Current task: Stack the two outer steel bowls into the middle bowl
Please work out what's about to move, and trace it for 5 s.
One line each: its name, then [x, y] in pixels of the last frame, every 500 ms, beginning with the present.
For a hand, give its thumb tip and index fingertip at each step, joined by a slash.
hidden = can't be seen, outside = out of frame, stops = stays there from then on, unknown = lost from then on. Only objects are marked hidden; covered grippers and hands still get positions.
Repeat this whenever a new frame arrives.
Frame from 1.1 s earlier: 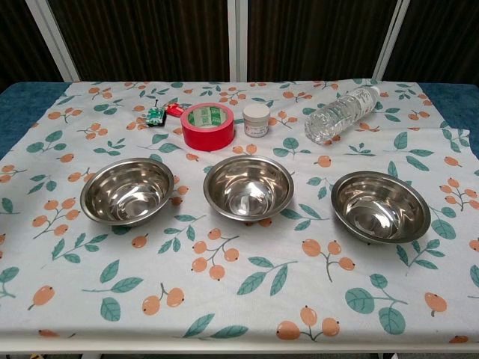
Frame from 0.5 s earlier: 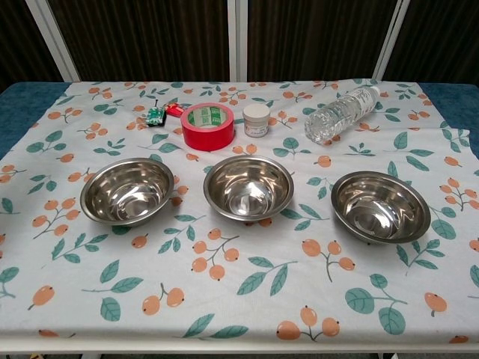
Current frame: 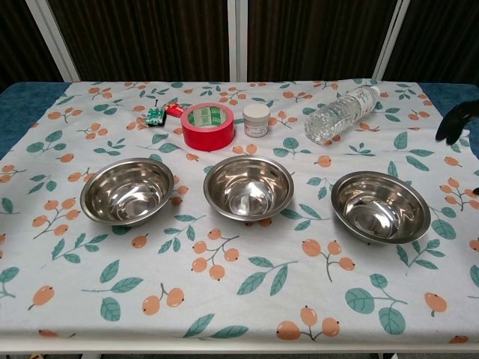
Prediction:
steel bowl: [380, 208] [380, 208] [381, 208] [385, 204] [390, 192] [357, 161] [286, 140] [252, 167] [245, 185] stops
left robot hand: outside outside outside outside outside outside outside outside outside [20, 205]/[53, 141] [60, 244]/[119, 182]
right robot hand: [474, 191]/[438, 139] [425, 239]/[398, 206] [412, 248]/[390, 219] [402, 243]/[394, 227] [399, 231]/[404, 224] [365, 204]/[372, 196] [300, 183]/[305, 174] [281, 195]/[260, 169] [323, 159]/[280, 108] [372, 99]/[350, 51] outside

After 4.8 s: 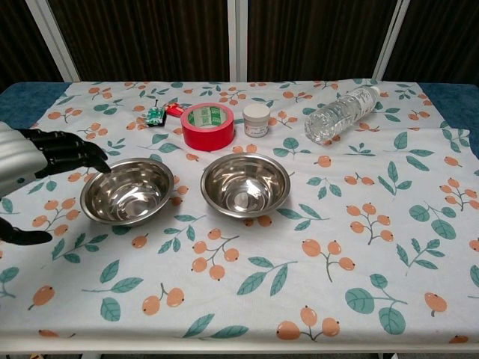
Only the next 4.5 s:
steel bowl: [127, 192] [127, 192] [127, 192] [130, 191] [137, 192] [172, 165] [227, 152] [249, 178] [248, 185] [248, 185]
left robot hand: [51, 237]/[109, 171] [74, 254]/[132, 200] [92, 241]/[137, 202] [112, 230]/[145, 204] [121, 225]/[151, 204] [150, 198]/[180, 176] [200, 185]/[232, 163] [212, 191]/[255, 170] [153, 153]/[210, 120] [23, 169]/[52, 89]

